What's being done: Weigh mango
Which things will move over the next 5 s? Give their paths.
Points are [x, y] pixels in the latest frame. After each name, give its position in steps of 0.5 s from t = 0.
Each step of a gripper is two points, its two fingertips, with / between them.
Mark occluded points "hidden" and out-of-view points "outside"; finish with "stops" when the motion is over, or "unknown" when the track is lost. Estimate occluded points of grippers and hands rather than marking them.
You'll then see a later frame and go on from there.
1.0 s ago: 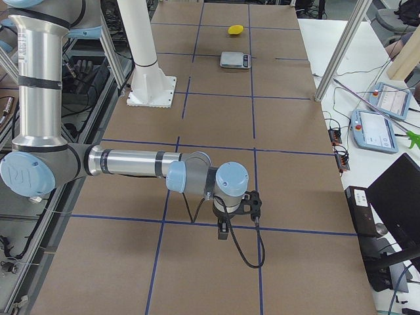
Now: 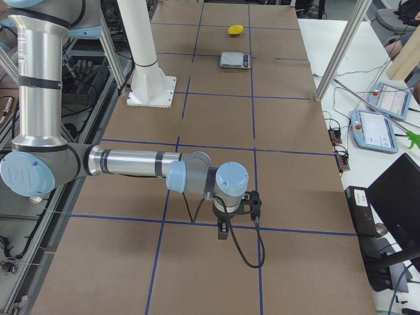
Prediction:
yellow mango: [236, 30] [236, 30] [236, 30] [236, 30] [237, 30] [237, 30] [237, 36] [234, 50] [234, 52] [233, 54] [233, 55]
right gripper: outside outside [240, 16]/[238, 11] [241, 21]/[238, 16] [241, 25]/[239, 21] [240, 29]/[239, 25] [239, 37]/[238, 34] [238, 51]/[237, 48] [239, 44]/[239, 40] [241, 37]/[240, 32] [242, 31]/[241, 26]

